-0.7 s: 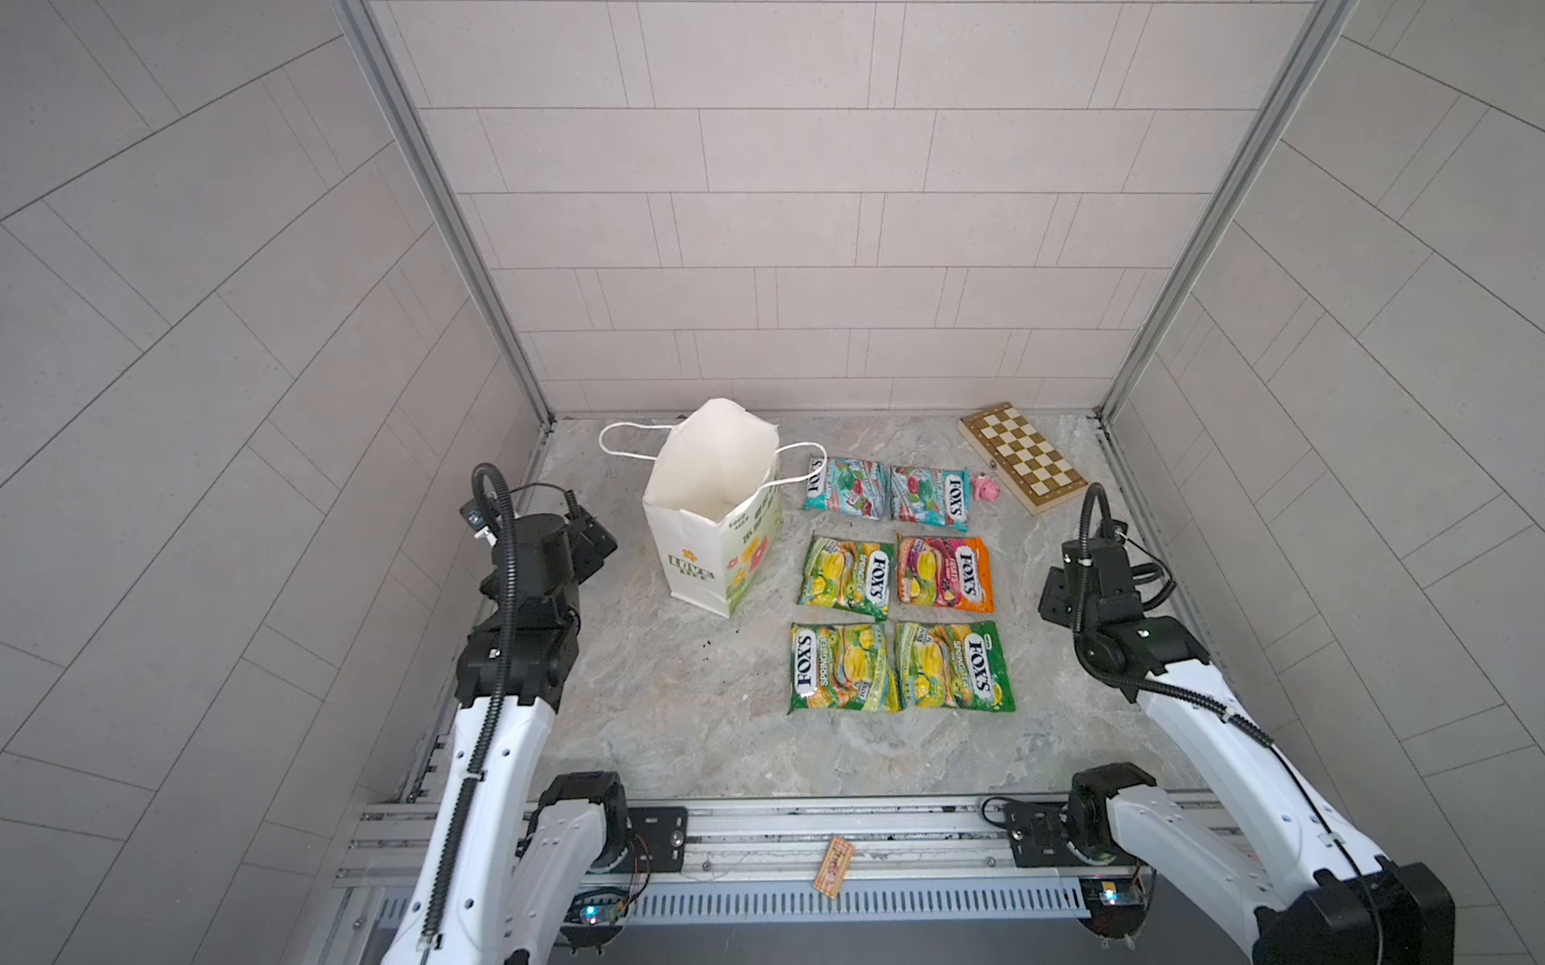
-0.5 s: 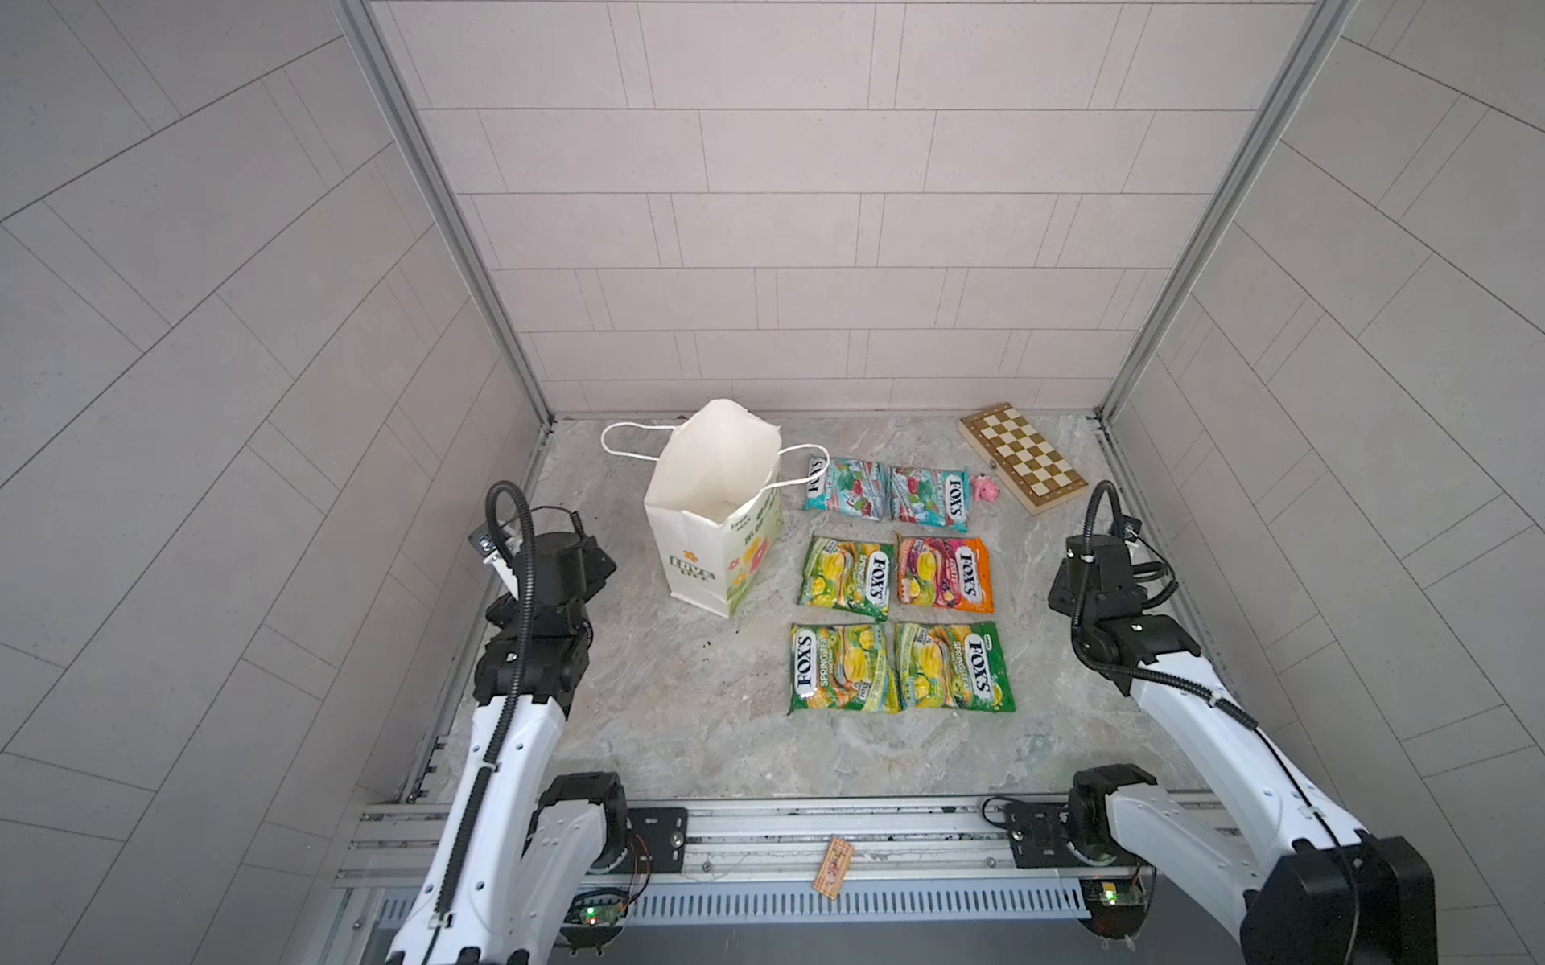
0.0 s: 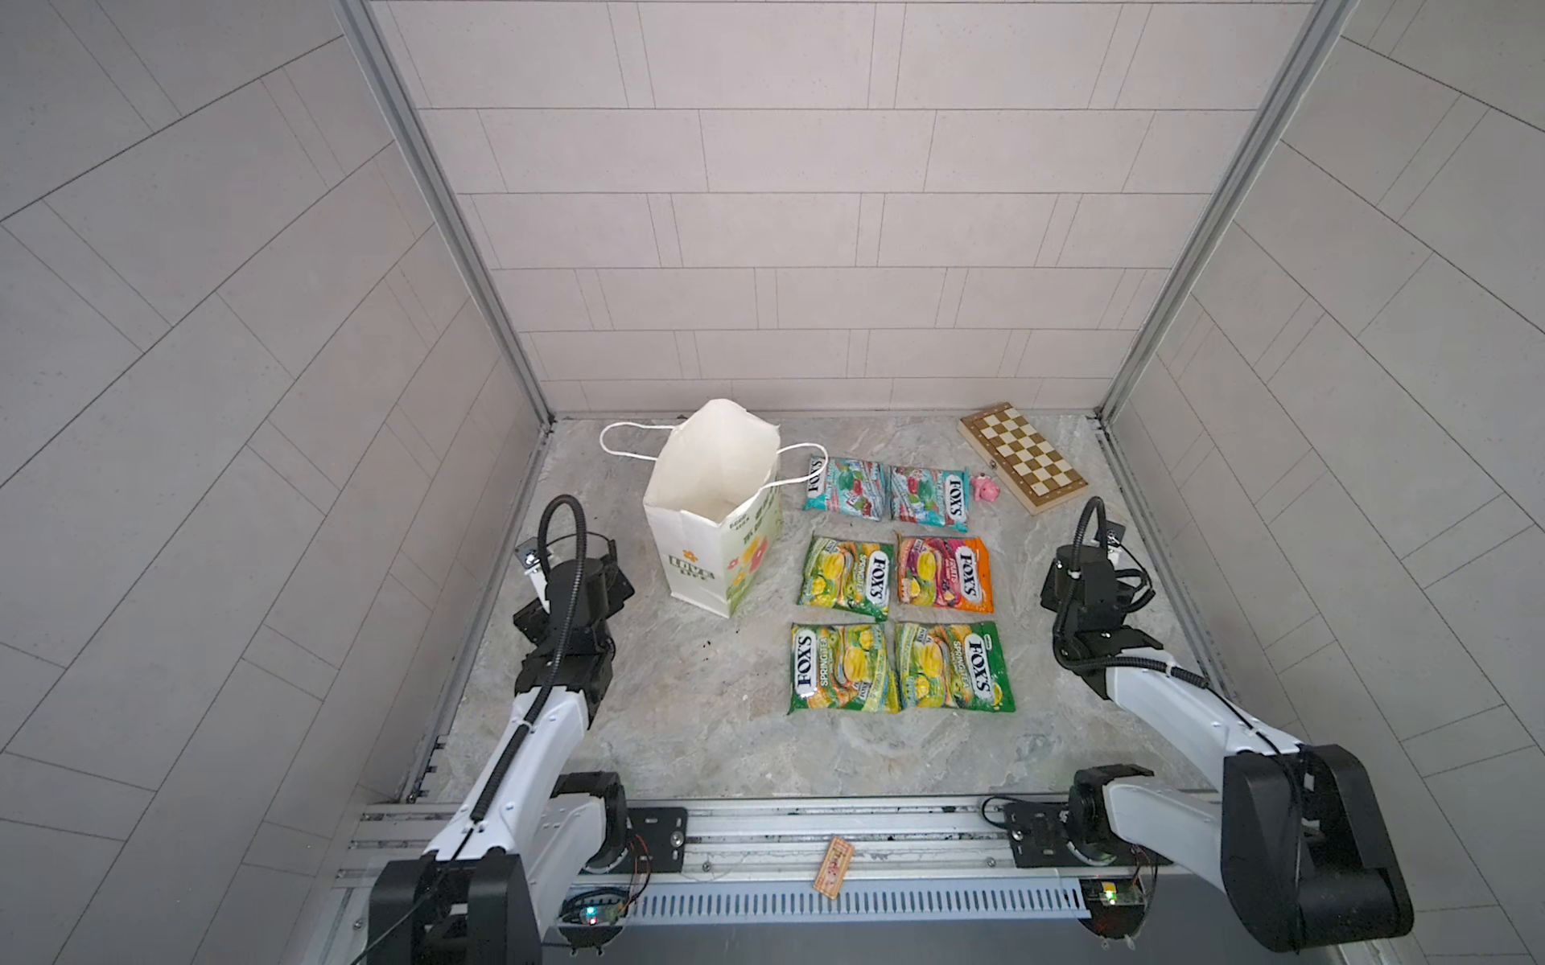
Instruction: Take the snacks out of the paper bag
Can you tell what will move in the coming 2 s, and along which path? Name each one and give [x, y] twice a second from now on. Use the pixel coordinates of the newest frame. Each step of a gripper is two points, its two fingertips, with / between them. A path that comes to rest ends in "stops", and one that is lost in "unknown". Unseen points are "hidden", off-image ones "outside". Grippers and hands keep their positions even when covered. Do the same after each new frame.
left gripper: [628, 596]/[613, 574] [642, 598]/[633, 574] [649, 589]/[642, 565] [657, 586]/[650, 562] [665, 583]/[658, 558]
right gripper: [1045, 601]/[1055, 574] [1033, 596]/[1040, 569] [1021, 586]/[1028, 560] [1014, 583]/[1021, 558] [1007, 580]/[1014, 556]

